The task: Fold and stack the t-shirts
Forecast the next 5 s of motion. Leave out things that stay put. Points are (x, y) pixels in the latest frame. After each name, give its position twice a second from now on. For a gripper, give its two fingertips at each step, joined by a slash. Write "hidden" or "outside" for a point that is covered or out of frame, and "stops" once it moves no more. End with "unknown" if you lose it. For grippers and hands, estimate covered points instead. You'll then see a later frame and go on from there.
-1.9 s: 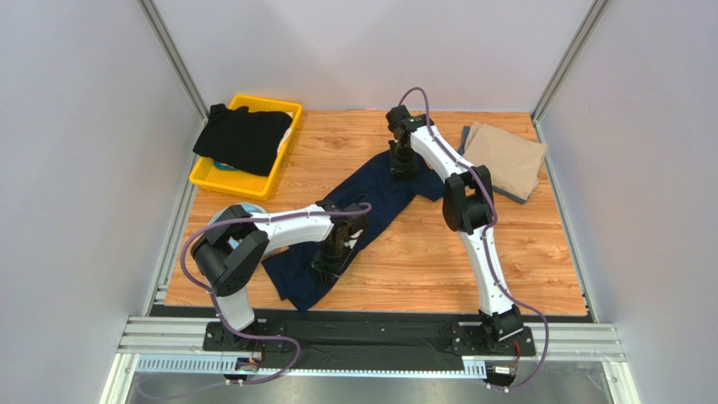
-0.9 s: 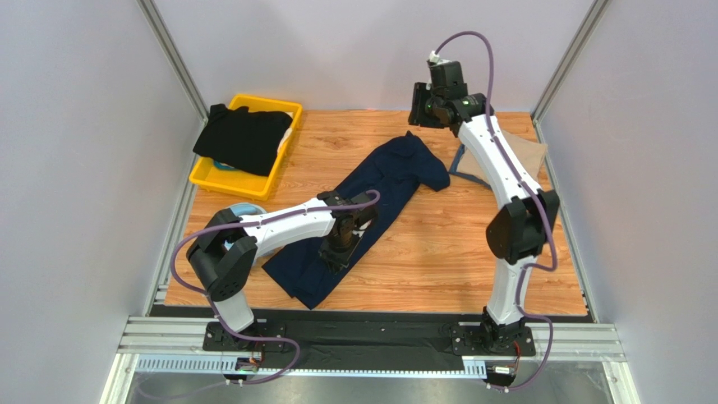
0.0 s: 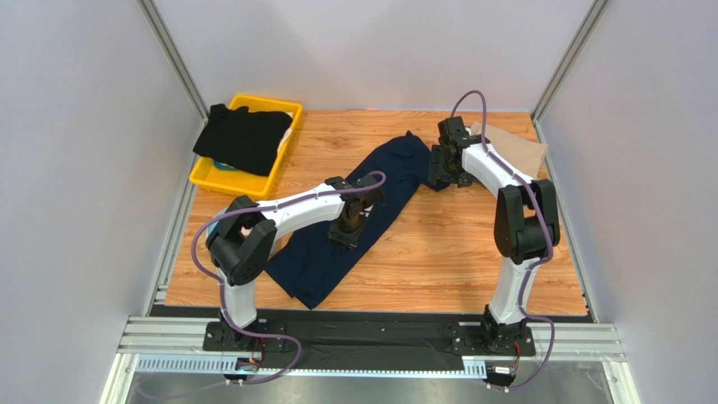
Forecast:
navy blue t-shirt: (356, 220) (356, 220) (355, 220) (352, 224) (349, 229) (349, 230) (349, 230) (347, 231) (347, 231) (350, 231) (354, 231)
robot's left gripper: (341, 247)/(345, 249) (341, 249)/(344, 251) (340, 252)/(344, 254) (341, 258)/(345, 260) (341, 266)/(344, 267) stops
robot's right gripper: (437, 183)/(459, 185) (436, 178)/(457, 183) (434, 182)/(437, 183) (433, 163)/(433, 164) (429, 147)/(433, 148) (434, 138)/(444, 140) (433, 138)/(444, 140) (422, 178)/(431, 179) (425, 179)/(433, 180) (434, 184)/(441, 185) (445, 175)/(454, 177)

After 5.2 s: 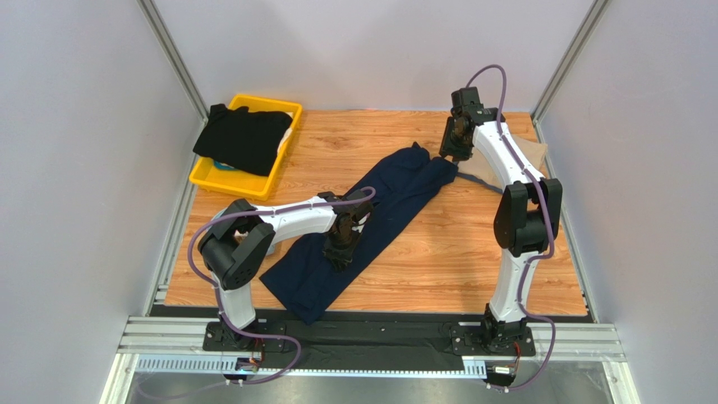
navy blue t-shirt: (355, 231) (355, 231) (353, 232) (351, 233) (351, 233) (350, 234) (349, 235) (347, 234) (341, 232) (338, 228) (339, 221)
robot's right gripper: (445, 157)/(454, 160) (438, 176)/(446, 177) (436, 172)/(443, 174) (414, 155)/(421, 158) (420, 131)/(429, 134) (413, 186)/(422, 189) (408, 184)/(416, 187) (405, 181)/(412, 183) (401, 178)/(401, 178) (395, 172)/(395, 172) (395, 161)/(395, 161)

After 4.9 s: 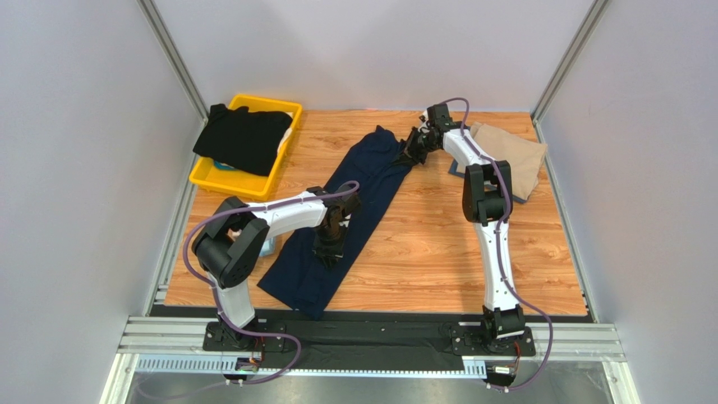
navy blue t-shirt: (339, 222) (340, 218) (341, 218) (341, 218) (341, 218) (341, 218) (343, 219) (356, 210) (366, 208) stops
robot's left gripper: (329, 266)/(332, 267) (331, 266)/(334, 266) (331, 266)/(335, 267) (316, 256)/(320, 257) (307, 274)/(312, 275) (310, 276)/(314, 276) (323, 284)/(326, 285) (350, 276)/(354, 277) (365, 270)/(368, 271) (353, 255)/(357, 257) (325, 272)/(330, 273)
robot's right gripper: (395, 163)/(395, 163) (388, 150)/(390, 152) (385, 116)/(391, 119) (387, 225)/(395, 228) (376, 238)/(386, 239) (363, 216)/(372, 217) (365, 208)/(373, 208) (382, 191)/(390, 193) (412, 196)/(420, 198) (401, 224)/(410, 225) (377, 252)/(387, 250)

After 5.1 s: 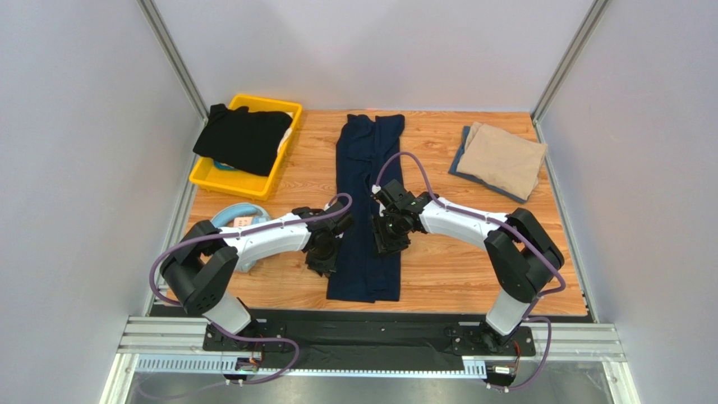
robot's left gripper: (324, 274)/(328, 275) (325, 275)/(329, 276) (327, 276)/(331, 277) (327, 276)/(331, 277) (318, 273)/(323, 274) (316, 281)/(325, 282) (326, 279)/(336, 280) (332, 279)/(341, 279) (340, 281)/(340, 281) (332, 283)/(332, 283) (328, 275)/(328, 275)
robot's right gripper: (375, 256)/(385, 254) (374, 262)/(380, 260) (372, 262)/(373, 261) (357, 262)/(358, 261) (352, 263)/(360, 261) (387, 259)/(405, 255) (392, 275)/(410, 272) (376, 274)/(392, 272) (382, 277)/(384, 277) (393, 282)/(393, 282) (389, 274)/(389, 274)

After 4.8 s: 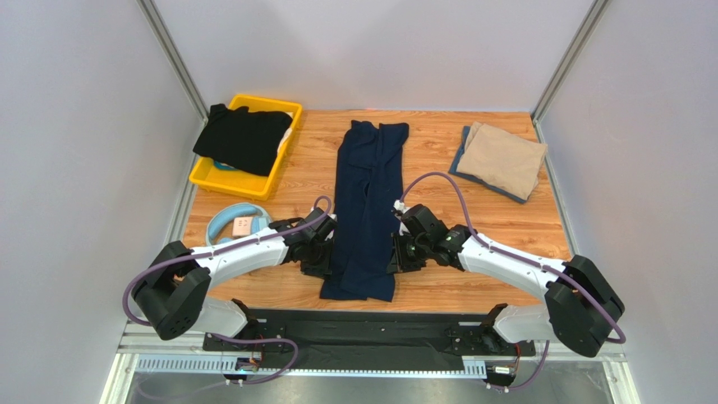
navy blue t-shirt: (367, 211) (366, 208) (367, 195) (369, 185) stops
robot's left gripper: (328, 277)/(328, 277) (329, 268)/(329, 268) (334, 240)/(334, 240) (343, 208)/(343, 208) (342, 202)/(342, 202) (337, 202)/(337, 202) (332, 200)/(342, 201) (316, 228)/(327, 227) (309, 241)/(319, 241) stops
robot's right gripper: (389, 271)/(389, 271) (387, 269)/(387, 269) (381, 242)/(381, 242) (387, 214)/(387, 214) (387, 215)/(387, 215) (388, 210)/(388, 210) (391, 212)/(401, 211) (391, 228)/(403, 227) (377, 230)/(390, 228) (378, 230)/(383, 229) (378, 218)/(378, 218)

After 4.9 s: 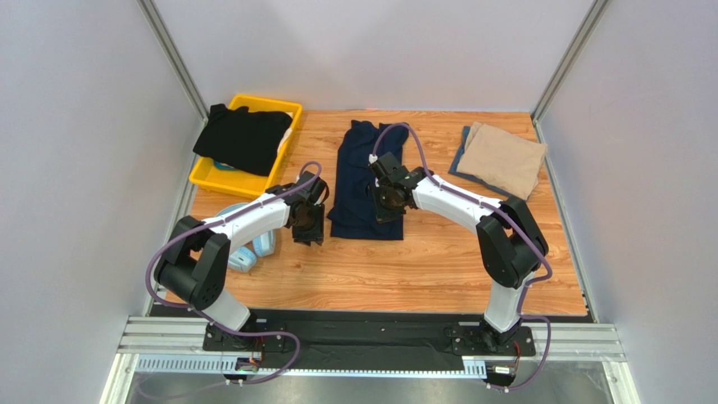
robot's left gripper: (312, 243)/(321, 243) (310, 248)/(319, 248) (311, 249)/(320, 249) (311, 251)/(320, 250) (310, 254)/(319, 253) (311, 254)/(320, 254) (312, 256)/(320, 255) (312, 254)/(320, 254) (313, 255)/(321, 254) (315, 255)/(323, 255) (329, 234)/(337, 235)
robot's right gripper: (379, 221)/(379, 221) (377, 224)/(389, 221) (379, 232)/(392, 229) (381, 237)/(389, 235) (384, 235)/(384, 235) (381, 232)/(381, 232) (376, 217)/(376, 217) (376, 203)/(376, 203) (378, 200)/(378, 200) (388, 195)/(388, 195) (387, 196)/(387, 195)

